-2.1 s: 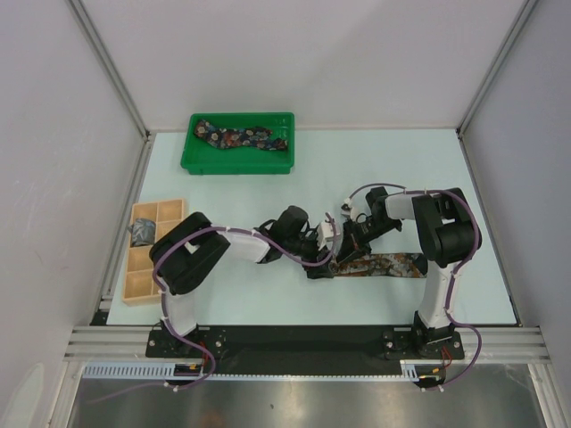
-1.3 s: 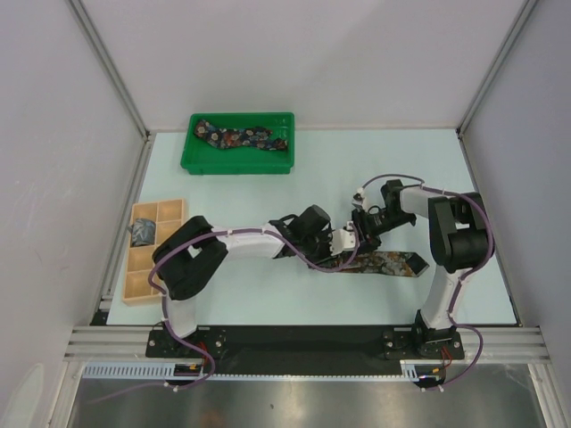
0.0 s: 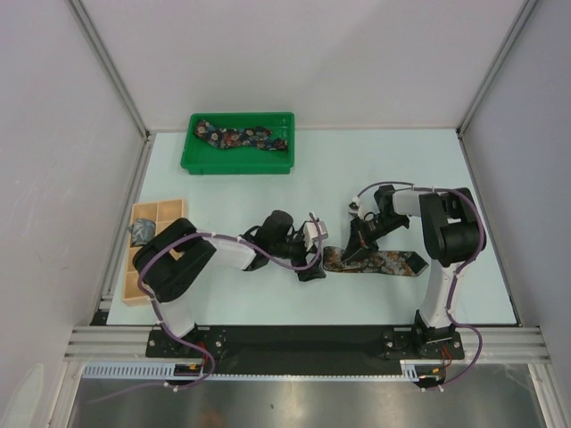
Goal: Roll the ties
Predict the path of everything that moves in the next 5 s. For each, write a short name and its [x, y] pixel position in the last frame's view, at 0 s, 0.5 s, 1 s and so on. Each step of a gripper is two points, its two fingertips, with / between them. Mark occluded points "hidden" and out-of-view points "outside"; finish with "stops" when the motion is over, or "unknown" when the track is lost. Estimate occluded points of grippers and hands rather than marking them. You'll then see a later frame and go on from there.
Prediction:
brown floral tie: [375, 262] [374, 262] [365, 258] [363, 256] [364, 255] [364, 255] [364, 255] [366, 255] [366, 255] [364, 254] [361, 253]
robot's left gripper: [319, 253]/[326, 275] [333, 253]/[337, 269] [322, 257]/[325, 268] [317, 255]/[320, 266] [318, 256]/[321, 266] [318, 256]/[322, 266] [319, 256]/[323, 266] [311, 253]/[320, 274] [329, 248]/[337, 270] [336, 257]/[337, 262] [333, 253]/[336, 260]
robot's right gripper: [343, 261]/[343, 261] [342, 263]/[342, 263] [329, 263]/[329, 263] [328, 254]/[336, 257] [325, 253]/[329, 255] [325, 249]/[331, 252] [327, 255]/[327, 255] [342, 257]/[342, 257] [344, 258]/[344, 258] [342, 257]/[342, 258] [352, 257]/[354, 257]

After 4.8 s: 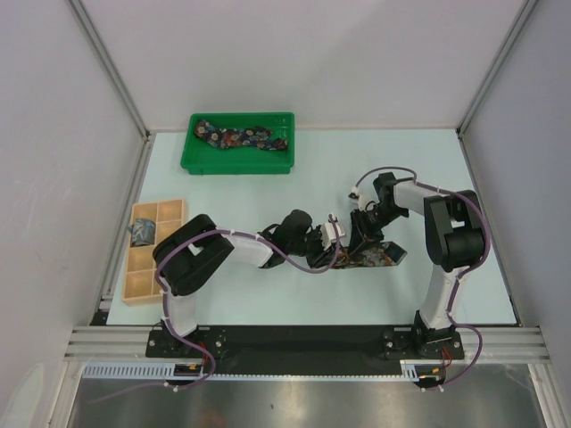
robot's left gripper: [333, 253]/[336, 260] [327, 250]/[329, 257] [322, 252]/[324, 259] [324, 254]/[325, 262] [325, 254]/[326, 262] [324, 253]/[326, 262] [325, 244]/[333, 264] [334, 248]/[339, 259] [330, 248]/[332, 257] [329, 249]/[332, 257] [319, 245]/[326, 265]
robot's right gripper: [349, 253]/[352, 253] [346, 254]/[347, 254] [340, 253]/[341, 253] [339, 239]/[349, 242] [334, 242]/[340, 246] [335, 248]/[335, 248] [342, 249]/[342, 249] [342, 250]/[342, 250] [342, 242]/[350, 245] [339, 247]/[340, 247] [348, 250]/[348, 250]

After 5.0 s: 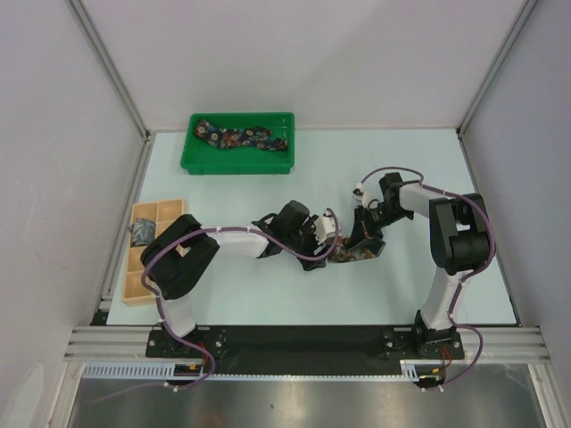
brown floral tie: [355, 250] [357, 249] [354, 249] [350, 250] [346, 252] stops
robot's left gripper: [319, 246]/[326, 265] [336, 240]/[344, 263] [346, 243]/[351, 255] [327, 249]/[331, 260] [326, 251]/[329, 262] [323, 249]/[327, 264] [336, 240]/[341, 261] [345, 244]/[347, 254] [339, 247]/[341, 255] stops
robot's right gripper: [347, 250]/[347, 250] [357, 251]/[357, 251] [356, 251]/[356, 251] [340, 253]/[345, 253] [337, 242]/[344, 245] [341, 251]/[341, 251] [353, 252]/[353, 252] [355, 255]/[355, 255] [354, 252]/[359, 253] [350, 241]/[358, 248] [347, 247]/[353, 251]

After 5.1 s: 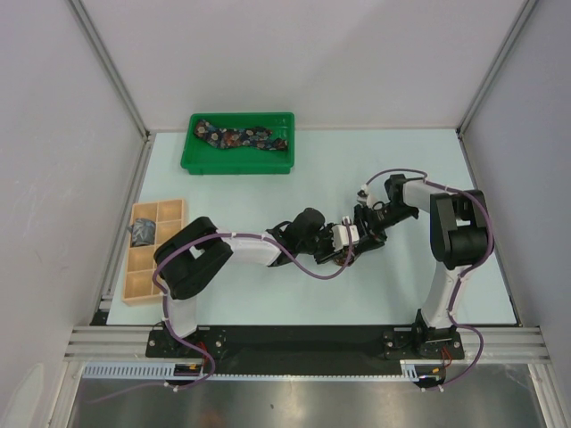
robot's left gripper: [339, 247]/[341, 255] [339, 247]/[341, 256] [339, 247]/[341, 256] [339, 248]/[341, 256] [335, 245]/[340, 262] [312, 238]/[323, 261] [307, 238]/[320, 257] [317, 234]/[322, 259] [330, 235]/[333, 262] [335, 236]/[337, 261] [337, 248]/[337, 261]
robot's right gripper: [346, 248]/[355, 252] [349, 245]/[366, 254] [340, 249]/[350, 256] [340, 250]/[349, 254] [343, 250]/[347, 252] [342, 246]/[346, 248] [340, 246]/[344, 247] [339, 252]/[343, 253] stops

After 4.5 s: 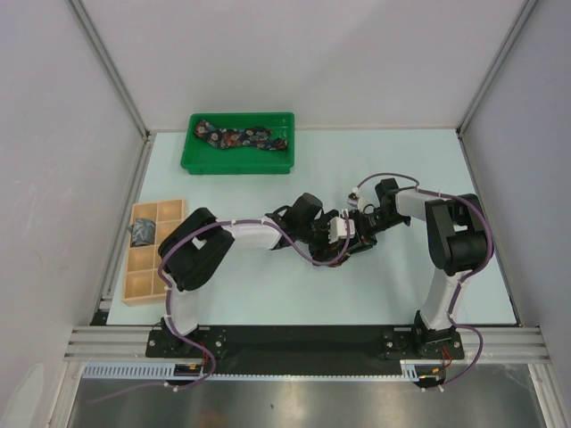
brown floral tie: [336, 251] [336, 251] [336, 251] [335, 251] [334, 251] [334, 248] [328, 234] [313, 204] [303, 201] [295, 200] [288, 200]
robot's left gripper: [335, 236]/[337, 261] [337, 248]/[337, 261] [337, 249]/[337, 261] [337, 249]/[337, 262] [336, 248]/[336, 262] [322, 216]/[331, 240] [289, 187]/[303, 210] [264, 166]/[277, 184] [265, 193]/[272, 208] [272, 197]/[277, 204] [287, 200]/[287, 206]
robot's right gripper: [339, 253]/[342, 254] [338, 252]/[341, 254] [337, 251]/[342, 254] [336, 250]/[342, 254] [340, 252]/[340, 253] [340, 249]/[340, 250] [333, 237]/[334, 237] [320, 209]/[321, 209] [304, 205]/[305, 205] [297, 208]/[298, 207] [292, 206]/[293, 205]

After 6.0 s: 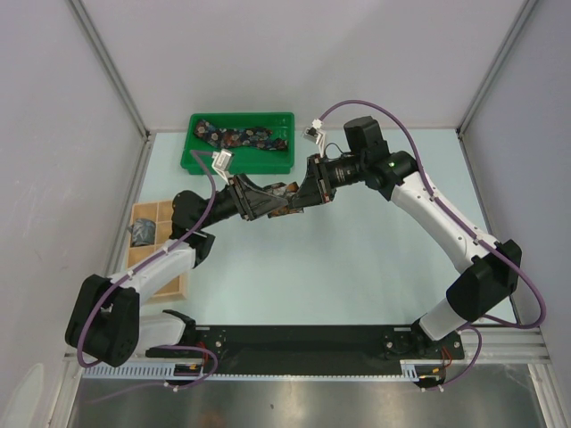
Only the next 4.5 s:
brown floral tie: [285, 200] [283, 202] [281, 204] [274, 208] [219, 205] [173, 216] [149, 224] [159, 227] [161, 230] [163, 233]
robot's left gripper: [288, 198]/[287, 200] [286, 200]/[286, 201] [284, 202]/[285, 203] [277, 206]/[280, 205] [222, 202]/[234, 202] [156, 209]/[174, 209] [142, 219]/[160, 219] [155, 221]/[172, 221] [156, 226]/[173, 226] [158, 228]/[175, 228]
robot's right gripper: [290, 206]/[290, 206] [288, 209]/[290, 206] [289, 210]/[292, 206] [289, 208]/[299, 199] [298, 199]/[309, 192] [302, 201]/[315, 195] [311, 208]/[326, 200] [316, 210]/[331, 203] stops

